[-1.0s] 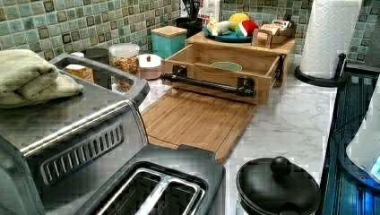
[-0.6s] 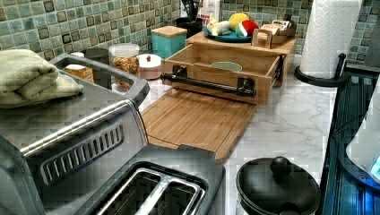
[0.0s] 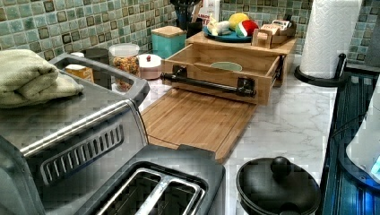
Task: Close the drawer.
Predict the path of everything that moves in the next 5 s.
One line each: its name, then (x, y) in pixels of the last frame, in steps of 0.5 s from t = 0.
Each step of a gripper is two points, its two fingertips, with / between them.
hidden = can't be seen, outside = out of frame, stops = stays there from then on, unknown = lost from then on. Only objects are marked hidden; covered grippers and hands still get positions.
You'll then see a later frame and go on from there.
wooden drawer with black handle: (220, 72) (220, 72) (220, 72) (220, 72) (220, 72) (220, 72) (220, 72) (221, 72) (223, 71) (229, 65) (235, 60)
black robot gripper: (182, 29)/(185, 28) (193, 53)/(196, 53) (190, 60)/(194, 60) (185, 66)/(189, 66) (195, 84)/(198, 84) (205, 104)/(209, 104) (200, 105)/(204, 105) (201, 101)/(205, 101) (202, 98)/(207, 98) (211, 89)/(215, 89) (220, 79)/(223, 79)

